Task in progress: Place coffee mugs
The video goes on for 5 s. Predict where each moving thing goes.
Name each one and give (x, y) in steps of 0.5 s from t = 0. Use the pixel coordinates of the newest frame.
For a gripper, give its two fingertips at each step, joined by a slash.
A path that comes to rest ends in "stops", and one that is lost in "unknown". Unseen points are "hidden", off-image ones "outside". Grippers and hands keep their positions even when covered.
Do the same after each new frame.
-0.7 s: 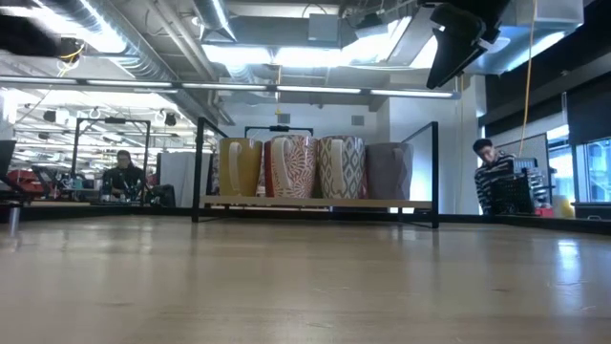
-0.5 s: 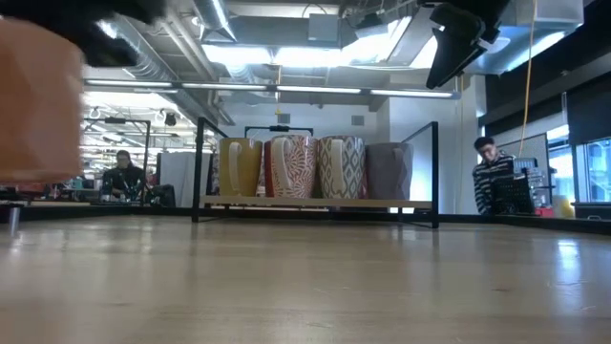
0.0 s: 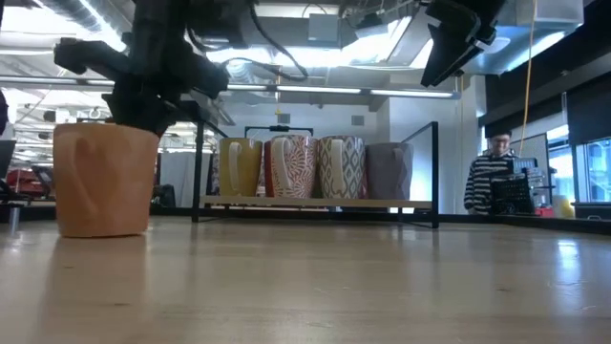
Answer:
orange faceted mug: (105, 180) (109, 182) (110, 183) (110, 183) (110, 183) (109, 183) (109, 183) (109, 183) (188, 152) (230, 150) (245, 154)
robot's left gripper: (136, 165)/(133, 165) (144, 168)/(129, 165) (133, 91)/(135, 84) (30, 79)/(48, 68) (82, 127)/(102, 121) (47, 130)/(65, 131) (57, 139)/(77, 137) (66, 167)/(81, 168) (147, 143)/(153, 143) (211, 143)/(216, 143) (225, 148)/(230, 148)

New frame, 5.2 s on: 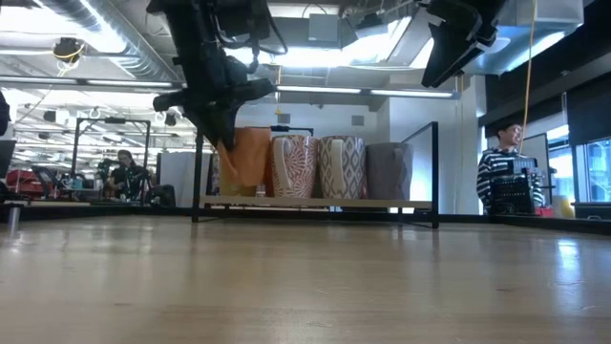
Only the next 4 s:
robot's left gripper: (224, 150)/(229, 150) (220, 158)/(225, 158) (221, 156)/(231, 156) (219, 138)/(229, 136) (239, 56)/(242, 50) (229, 8)/(229, 7) (188, 53)/(188, 53) (164, 64)/(164, 64) (155, 82)/(154, 82)
robot's right gripper: (423, 86)/(432, 86) (419, 83)/(429, 84) (419, 83)/(429, 85) (419, 83)/(429, 85) (402, 63)/(409, 69) outside (420, 5)/(420, 9) (435, 43)/(434, 47) (453, 73)/(451, 77)

